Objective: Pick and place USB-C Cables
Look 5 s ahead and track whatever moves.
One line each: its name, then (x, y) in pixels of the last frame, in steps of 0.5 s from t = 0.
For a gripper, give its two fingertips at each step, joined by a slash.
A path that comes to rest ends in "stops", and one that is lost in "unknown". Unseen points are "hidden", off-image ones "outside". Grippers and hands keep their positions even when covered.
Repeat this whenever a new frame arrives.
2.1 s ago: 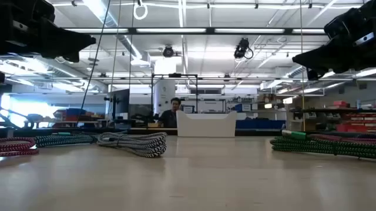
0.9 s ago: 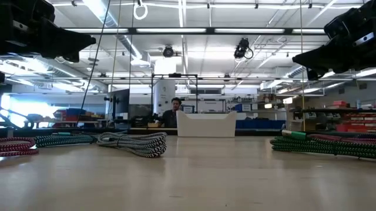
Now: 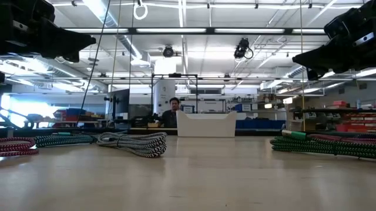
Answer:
robot's right gripper: (295, 61)/(294, 61) (292, 21)/(292, 23) outside (265, 65)/(266, 65) (227, 25)/(228, 26) (222, 24)/(222, 25) (215, 15)/(215, 16) (213, 6)/(214, 7) outside outside (301, 96)/(302, 96)

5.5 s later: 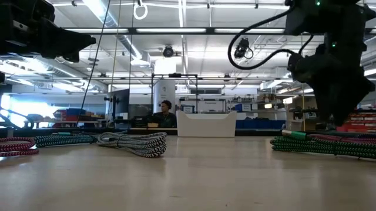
red coiled cable: (344, 141) (344, 141) (339, 138) (217, 69) (212, 95) (206, 121) hidden hidden hidden hidden hidden
robot's right gripper: (324, 122)/(340, 126) (315, 145)/(334, 146) (295, 139)/(296, 139) (208, 57)/(208, 58) (190, 90)/(191, 90) (196, 121)/(196, 121) (195, 109)/(195, 107) (209, 73)/(209, 74) (292, 70)/(292, 82) outside outside

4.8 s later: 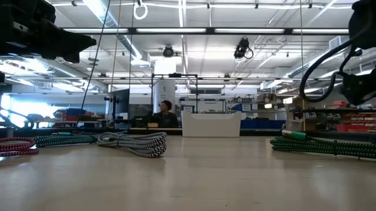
black coiled cable: hidden hidden (210, 70) (205, 103) hidden hidden hidden hidden hidden hidden hidden
robot's right gripper: outside (353, 132)/(352, 132) (210, 59)/(210, 59) (199, 108)/(199, 108) (201, 114)/(201, 112) (197, 78)/(197, 78) (234, 21)/(231, 25) (277, 54)/(266, 69) (307, 79)/(303, 92) (324, 125)/(320, 131) (333, 157)/(331, 156)

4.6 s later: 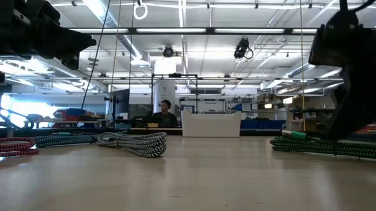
green braided cable: (326, 146) (325, 141) (226, 89) (210, 104) hidden hidden hidden hidden hidden hidden hidden
dark blue coiled cable: (99, 135) (99, 135) (99, 135) (99, 135) (99, 135) (99, 135) (99, 135) (99, 135) (122, 115) (165, 78) (184, 58)
robot's left gripper: (94, 42)/(91, 40) (94, 42)/(91, 40) (94, 42)/(91, 40) (94, 36)/(92, 34) (98, 52)/(98, 51) (107, 57)/(107, 57) (105, 111)/(97, 111) (91, 140)/(82, 140) (111, 122)/(111, 122) (183, 69)/(182, 69) (189, 58)/(189, 57)
robot's right gripper: (330, 141)/(326, 144) (321, 144)/(320, 143) (210, 82)/(210, 82) (203, 111)/(203, 111) (199, 106)/(199, 106) (202, 80)/(199, 83) (217, 69)/(212, 73) (223, 71)/(217, 76) (235, 88)/(230, 91) (204, 48)/(201, 56) (185, 37)/(184, 42)

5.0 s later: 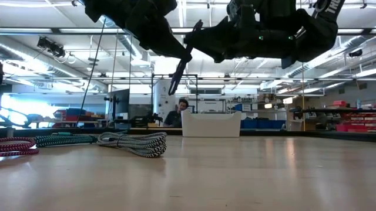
dark blue coiled cable: (184, 58) (200, 70) (208, 104) hidden hidden hidden hidden hidden hidden hidden hidden
teal braided cable: (78, 139) (78, 139) (78, 139) (78, 139) (78, 139) (85, 140) (91, 140) (92, 139) (92, 139) (97, 123) (111, 82)
black and white braided cable: (132, 144) (132, 144) (132, 144) (132, 144) (132, 144) (133, 144) (136, 145) (137, 145) (137, 145) (140, 146) (142, 146)
robot's left gripper: (189, 58)/(188, 57) (145, 98)/(144, 97) (113, 103)/(111, 103) (78, 104)/(76, 106) (81, 101)/(83, 104) (86, 133)/(97, 135) (107, 129)/(116, 127) (92, 108)/(95, 104) (74, 144)/(76, 147) (72, 138)/(73, 138) (100, 78)/(101, 77)
robot's right gripper: (185, 37)/(184, 41) (196, 59)/(197, 59) (201, 103)/(202, 103) (198, 95)/(198, 95) (205, 86)/(206, 85) (225, 54)/(224, 56) (228, 52)/(227, 54) (229, 53)/(227, 55) (228, 52)/(227, 55) (232, 48)/(228, 51) (206, 79)/(204, 83)

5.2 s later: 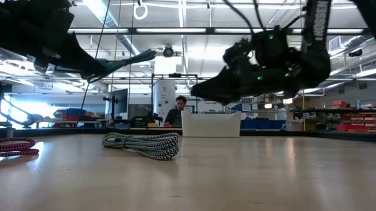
teal braided cable: (117, 64) (123, 57) (128, 49) (130, 51) (185, 75) (193, 90) (201, 105) (207, 118) (207, 121) hidden hidden
robot's left gripper: (105, 70)/(106, 70) (114, 61)/(115, 61) (114, 60)/(115, 60) (113, 62)/(115, 62) (108, 74)/(113, 73) (108, 74)/(113, 73) (108, 74)/(113, 73) (108, 74)/(113, 73) (108, 74)/(112, 73) (108, 74)/(112, 73) (107, 79)/(110, 78)
robot's right gripper: (191, 89)/(190, 94) (147, 51)/(142, 66) (137, 35)/(134, 45) (142, 45)/(142, 46) (183, 71)/(183, 71) (206, 95)/(206, 95) (206, 113)/(206, 113) (206, 120)/(206, 120) (204, 121)/(204, 119) (200, 106)/(200, 104) (186, 54)/(187, 55)

